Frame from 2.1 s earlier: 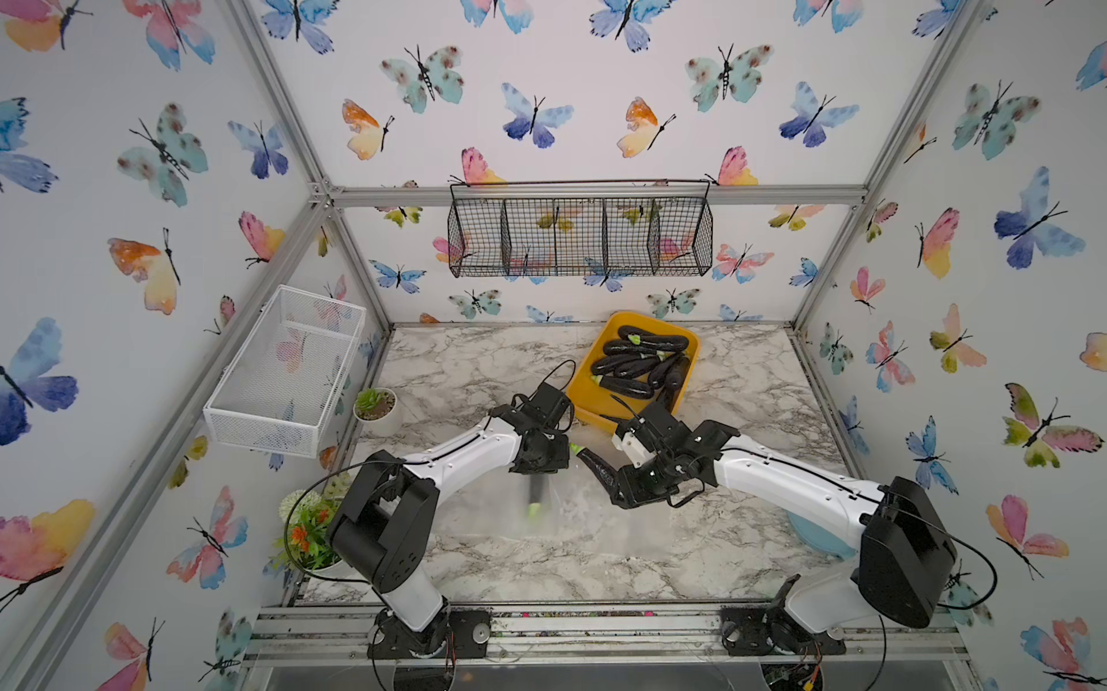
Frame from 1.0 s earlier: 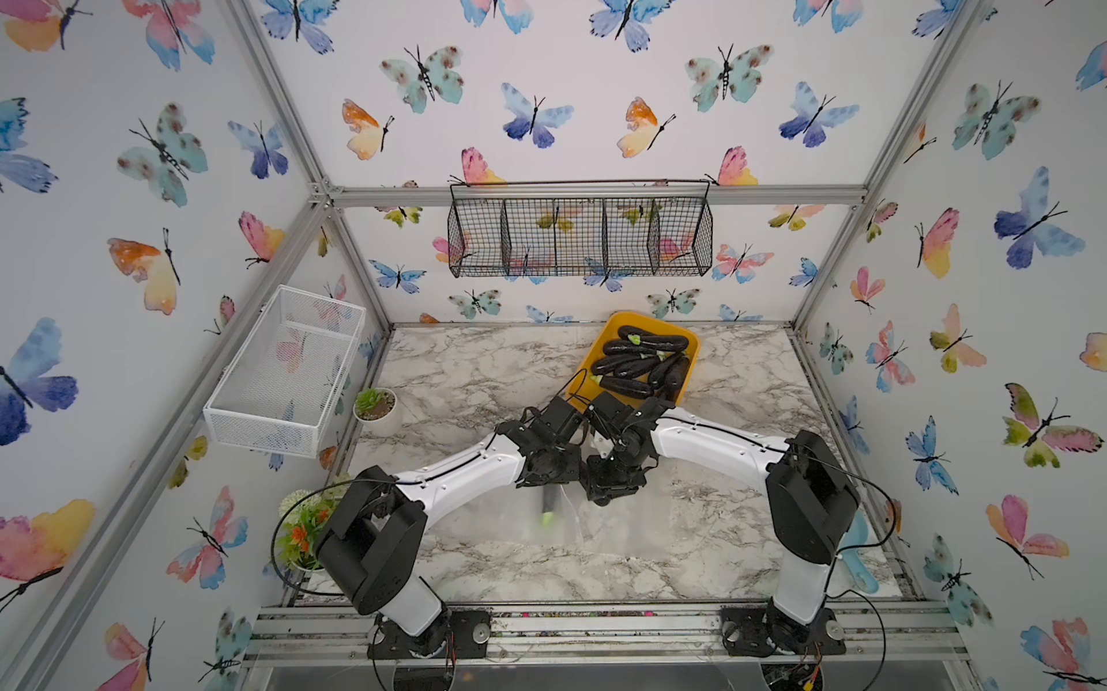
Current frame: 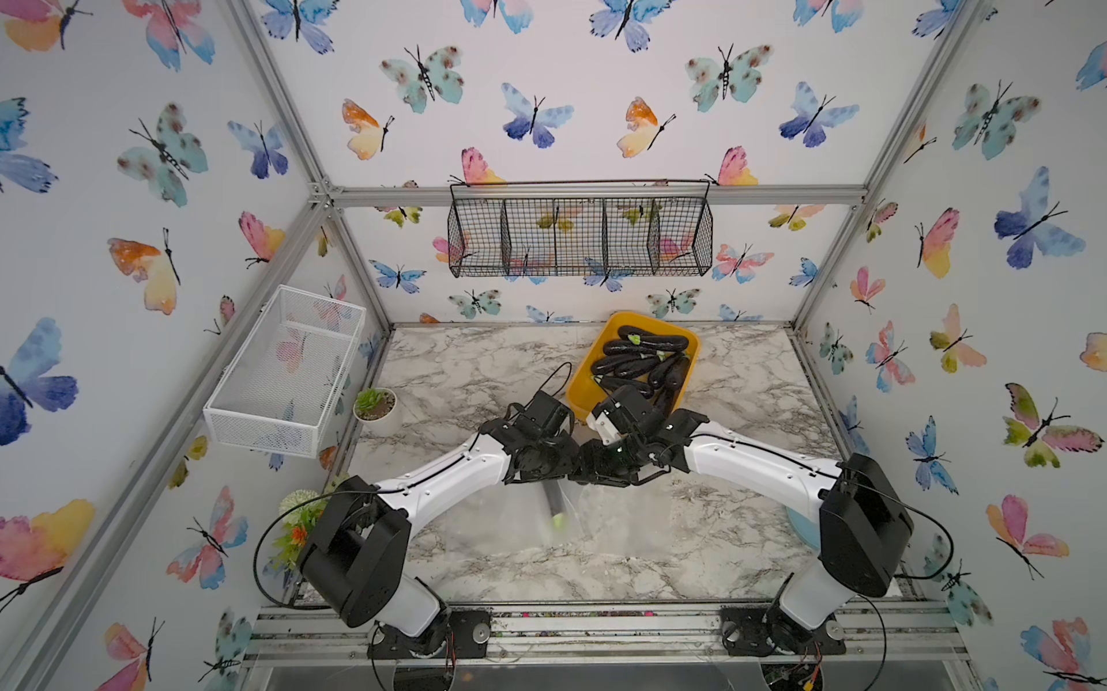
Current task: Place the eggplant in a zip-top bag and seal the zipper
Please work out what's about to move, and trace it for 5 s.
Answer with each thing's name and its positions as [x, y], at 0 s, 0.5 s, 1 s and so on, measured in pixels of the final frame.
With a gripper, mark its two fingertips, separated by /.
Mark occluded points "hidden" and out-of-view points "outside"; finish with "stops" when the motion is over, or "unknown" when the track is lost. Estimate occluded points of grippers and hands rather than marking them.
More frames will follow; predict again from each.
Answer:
clear zip-top bag: [517, 504] [513, 502] [510, 499] [510, 497] [509, 495] [508, 494] [509, 490] stops
dark eggplant with green stem: [552, 496] [547, 496] [542, 496] [539, 495] [536, 495] [532, 494] [528, 487] [515, 461] [507, 470] [509, 480] [510, 482]
dark eggplant with green stem: [574, 461] [570, 463] [566, 467] [560, 463] [553, 459] [548, 456] [546, 456] [544, 464] [520, 469] stops
robot's left gripper: [564, 467]/[565, 467] [560, 468]/[562, 468] [558, 470]/[559, 470] [561, 455]/[562, 455] [540, 462]/[541, 462] [543, 458]/[544, 458] [535, 463]/[536, 463] [534, 448]/[535, 448] [523, 427]/[524, 427] [546, 454]/[547, 454] [550, 448]/[552, 448]
robot's right gripper: [569, 478]/[589, 481] [576, 472]/[590, 472] [569, 475]/[580, 476] [565, 462]/[572, 463] [560, 448]/[574, 448] [567, 474]/[578, 473] [565, 461]/[566, 461] [562, 451]/[562, 451] [533, 438]/[534, 438] [585, 448]/[602, 447] [615, 387]/[636, 376]

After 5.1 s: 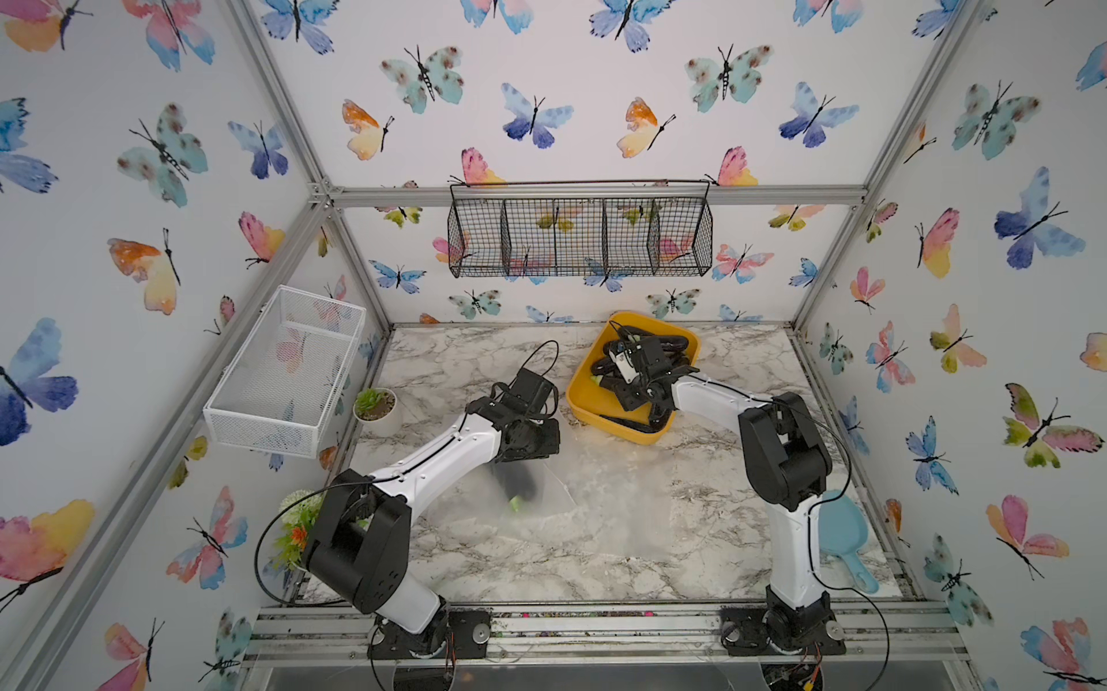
clear zip-top bag: [514, 484] [514, 484] [514, 484] [520, 478] [523, 477] [522, 484] [519, 484] [517, 484] [504, 466] [480, 442] [492, 458]
dark eggplant with green stem: [510, 482] [510, 482] [510, 482] [512, 484] [515, 487] [516, 489] [513, 489] [510, 489] [509, 489] hidden [473, 462]
dark eggplant with green stem: [522, 477] [522, 477] [522, 477] [524, 479] [527, 482] [528, 484] [525, 484] [522, 484] [521, 484] hidden [479, 457]
dark eggplant with green stem: [623, 389] [621, 385] [617, 423] [601, 455] [584, 466] [575, 456] [566, 460] [546, 467] [534, 479] hidden [485, 453]
robot's left gripper: [549, 448]/[551, 447] [549, 448]/[551, 448] [551, 450]/[552, 450] [567, 456]/[568, 456] [570, 471]/[571, 471] [562, 460]/[563, 460] [562, 459]/[563, 458] [559, 456]/[560, 456] [551, 452]/[552, 452] [459, 373]/[461, 373] [526, 440]/[527, 440]
robot's right gripper: [618, 393]/[638, 381] [627, 396]/[640, 385] [629, 404]/[645, 399] [602, 496]/[617, 496] [576, 476]/[592, 480] [579, 459]/[597, 462] [576, 475]/[585, 476] [566, 459]/[583, 459] [573, 462]/[574, 462] [480, 415]/[481, 414] [549, 443]/[558, 444]

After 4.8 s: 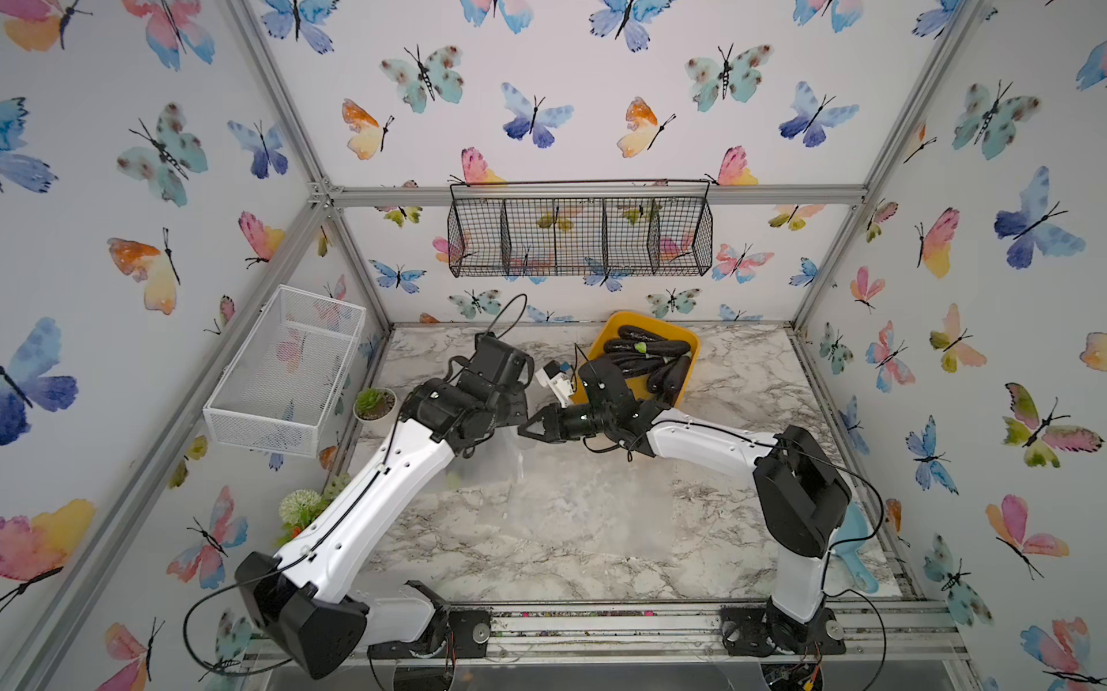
clear zip-top bag: [483, 453] [507, 466] [510, 479] [507, 480] [512, 473] [515, 469] [514, 470] [512, 470] [515, 471] [520, 476] [524, 484]
dark eggplant with green stem: [467, 456] [481, 470] [485, 474] [484, 473] [487, 469] [489, 466] [488, 466] [486, 466] [489, 467] [493, 470] [496, 475]
dark eggplant with green stem: [474, 453] [488, 463] [492, 469] [491, 468] [494, 464] [496, 461] [495, 461] [493, 461] [496, 462] [500, 465] [503, 470]
dark eggplant with green stem: [479, 449] [493, 460] [497, 465] [497, 465] [500, 462] [501, 460] [500, 460] [499, 460] [501, 461] [505, 463] [509, 466]
dark eggplant with green stem: [662, 371] [662, 371] hidden hidden hidden [659, 377] [659, 377] [660, 378] [629, 430] [600, 465] [586, 453]
robot's left gripper: [501, 401]/[503, 401] [545, 444]/[546, 443] [556, 458]/[557, 458] [549, 458]/[550, 458] [551, 455]/[552, 455] [556, 440]/[557, 440] [554, 445]/[555, 445] [551, 446]/[552, 446] [554, 444]/[555, 444] [562, 445]/[563, 445] [570, 457]/[571, 457]
robot's right gripper: [518, 431]/[519, 431] [570, 419]/[590, 416] [636, 378]/[659, 375] [623, 423]/[643, 421] [636, 410]/[660, 408] [646, 367]/[671, 373] [665, 369]/[689, 373] [663, 377]/[680, 381] [621, 426]/[633, 426] [598, 479]/[609, 482] [580, 459]/[594, 465]

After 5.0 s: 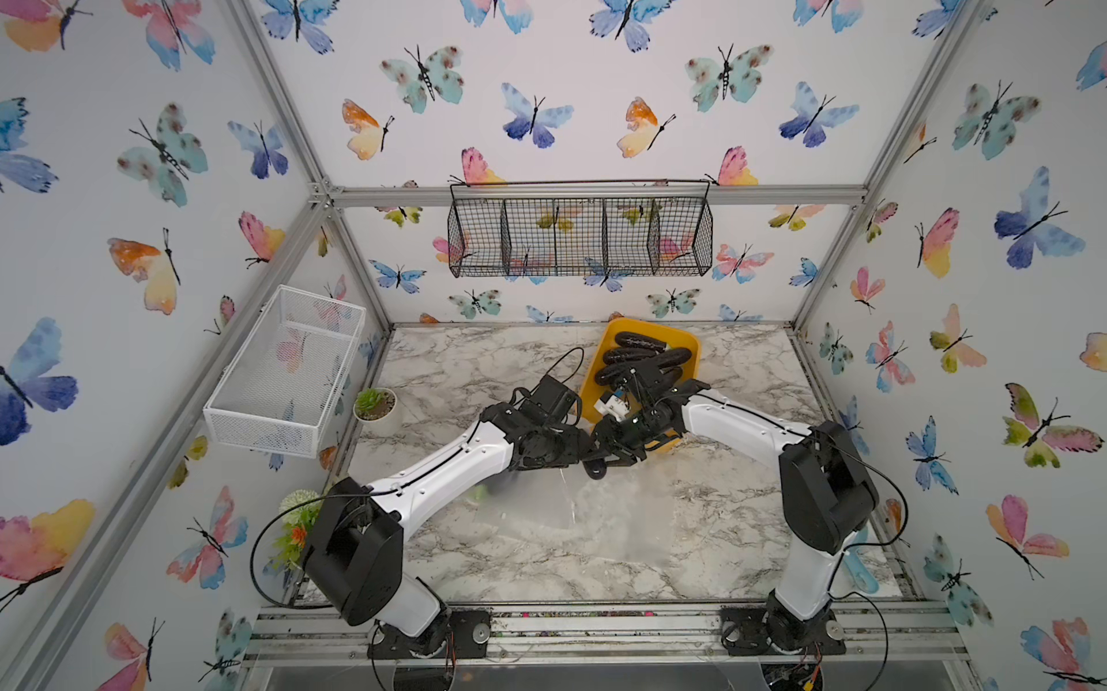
clear zip-top bag: [524, 484] [526, 482] [528, 480] [528, 473] [525, 472] [524, 471] [523, 469] [523, 467] [503, 406] [471, 417] [484, 473]
dark eggplant with green stem: [496, 475] [496, 477] [498, 475] [496, 472] [494, 473] [493, 473] [493, 473] [493, 473] hidden hidden [479, 498]
dark eggplant with green stem: [503, 470] [503, 470] [505, 468] [505, 465] [503, 464] [502, 463] [503, 463] [503, 463] hidden hidden [488, 489]
dark eggplant with green stem: [509, 466] [509, 466] [510, 465] [510, 461] [508, 460] [507, 459] [508, 459] [508, 458] hidden hidden [467, 489]
dark eggplant with green stem: [586, 453] [581, 446] [578, 451] [571, 439] [562, 441] [556, 441] [555, 439] [554, 437] [524, 396] [483, 427] [481, 473]
robot's left gripper: [570, 457]/[571, 457] [569, 456]/[570, 455] [570, 453]/[571, 453] [562, 447]/[563, 447] [558, 443]/[559, 442] [558, 442]/[559, 442] [559, 441]/[560, 441] [556, 434]/[557, 434] [518, 375]/[519, 375] [492, 387]/[493, 386] [511, 419]/[513, 419]
robot's right gripper: [580, 459]/[594, 465] [574, 449]/[591, 456] [577, 454]/[590, 460] [561, 441]/[581, 449] [576, 437]/[587, 439] [559, 447]/[570, 449] [578, 426]/[592, 428] [578, 434]/[585, 434] [552, 368]/[552, 368] [515, 393]/[515, 393] [528, 429]/[529, 429]

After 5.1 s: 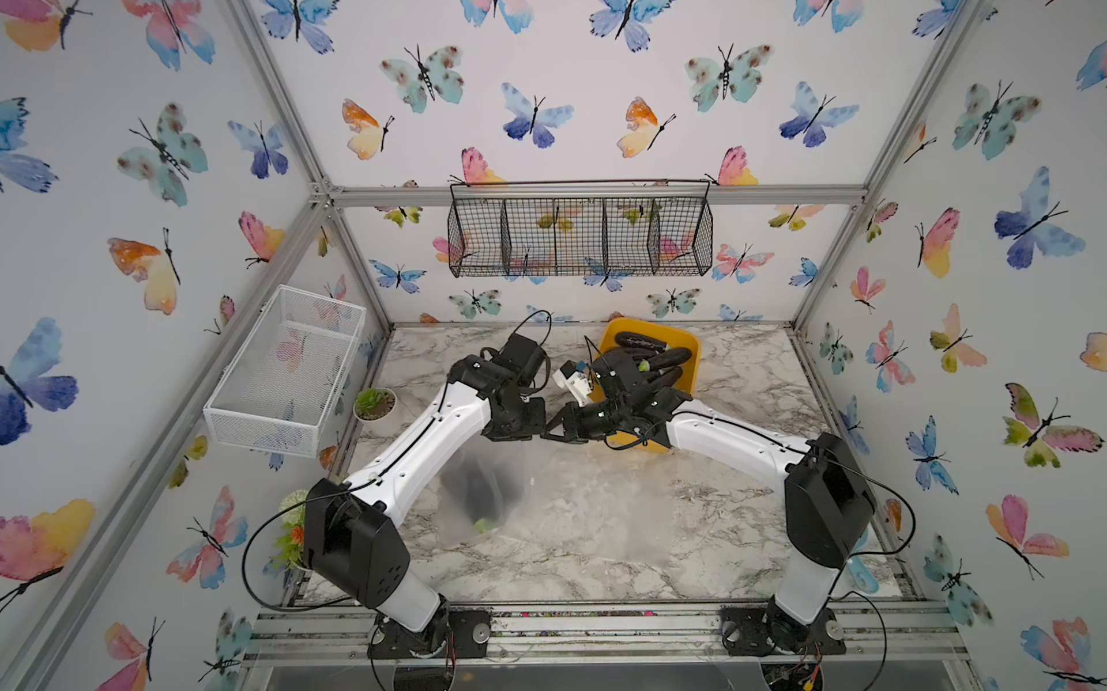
clear zip-top bag: [490, 485] [515, 475] [515, 461] [519, 460] [528, 442] [596, 461] [626, 488] [595, 481] [582, 454] [579, 412] [579, 415]
dark eggplant with green stem: [479, 498] [495, 499] [484, 479] [488, 475] [500, 463] [591, 495] [613, 498] [601, 526] [580, 492] [553, 439] [553, 439]
dark eggplant with green stem: [488, 489] [500, 489] [484, 468] [488, 466] [502, 456] [588, 483] [615, 488] [604, 507] [596, 480] [574, 442] [574, 442]
dark eggplant with green stem: [467, 489] [484, 487] [479, 470] [483, 468] [495, 458] [584, 482] [611, 485] [597, 501] [584, 473] [567, 430] [567, 430]
dark eggplant with green stem: [483, 482] [502, 482] [493, 472] [496, 470] [509, 460] [598, 482] [625, 488] [620, 503] [604, 473] [585, 430] [584, 430]
robot's left gripper: [527, 432]/[528, 432] [535, 436]/[564, 434] [553, 497]/[584, 506] [559, 490]/[574, 492] [574, 471]/[575, 471] [643, 450]/[644, 451] [618, 460]/[619, 461] [548, 447]/[549, 448] [534, 398]/[535, 399] [562, 373]/[562, 374] [568, 378]/[569, 379]
robot's right gripper: [539, 436]/[540, 436] [584, 443]/[585, 443] [584, 434]/[585, 435] [583, 429]/[584, 429] [576, 400]/[592, 407] [665, 334]/[689, 335] [659, 342]/[680, 340] [625, 359]/[630, 342] [590, 363]/[597, 344] [598, 347]/[603, 320] [585, 369]/[585, 341]

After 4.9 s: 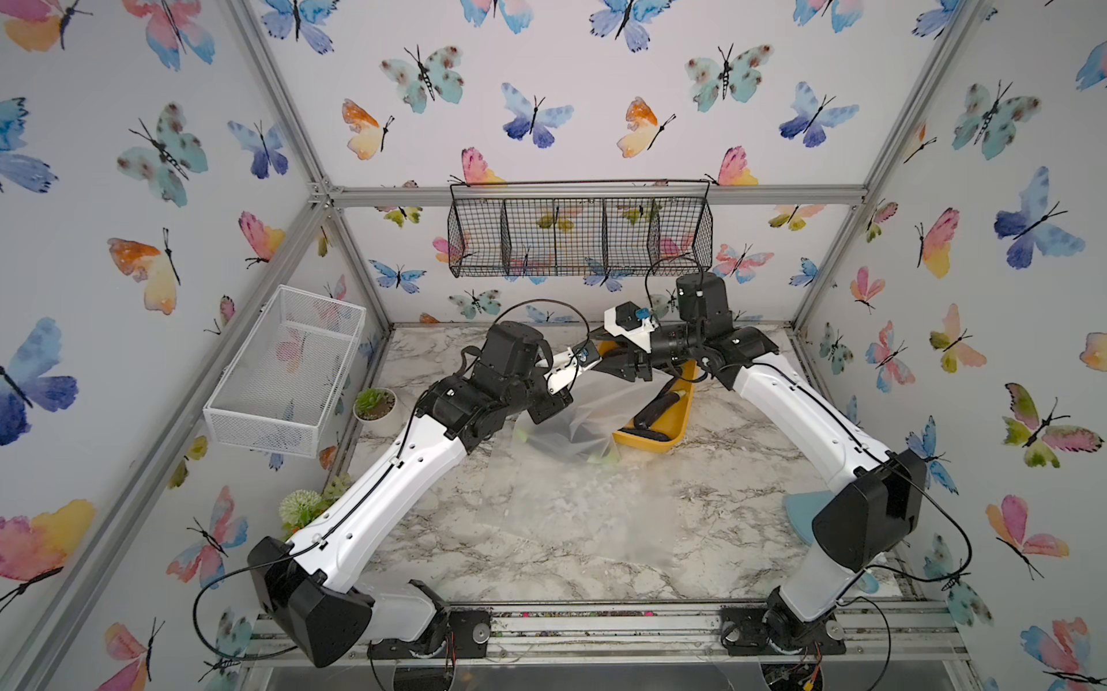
clear zip-top bag: [579, 415] [575, 418] [571, 421] [569, 422] [567, 422] [565, 425] [560, 423] [557, 422] [557, 425] [546, 411] [510, 409]
dark eggplant with green stem: [553, 439] [553, 440] [553, 441] [553, 441] [553, 441] [551, 445] [545, 447] [539, 448] [535, 449] [528, 450] [514, 456]
dark eggplant with green stem: [574, 442] [573, 443] [573, 444] [573, 444] [573, 444] [575, 448] [567, 449] [562, 450] [561, 453] [555, 447] [532, 445]
dark eggplant with green stem: [567, 430] [566, 431] [565, 432] [564, 432] [564, 432] [563, 436] [558, 437] [555, 437] [553, 438] [545, 434] [521, 432]
dark eggplant with green stem: [585, 430] [582, 431] [580, 432] [579, 432] [578, 432] [574, 435] [567, 434] [562, 434] [559, 435] [552, 432] [528, 427]
robot's left gripper: [568, 378]/[568, 379] [565, 383]/[565, 385] [561, 384]/[562, 385] [556, 384]/[557, 385] [555, 385]/[556, 386] [536, 387]/[537, 388] [521, 386]/[522, 387] [515, 388]/[516, 388] [515, 390]/[516, 390] [507, 390]/[508, 390] [455, 382]/[456, 382]
robot's right gripper: [588, 366]/[588, 338] [576, 381]/[575, 362] [570, 387]/[568, 371] [563, 391]/[561, 377] [559, 388]/[559, 383] [564, 392]/[564, 389] [587, 377]/[587, 375] [611, 378]/[611, 375] [620, 379]/[620, 377] [630, 354]/[640, 343] [626, 382]/[641, 375]

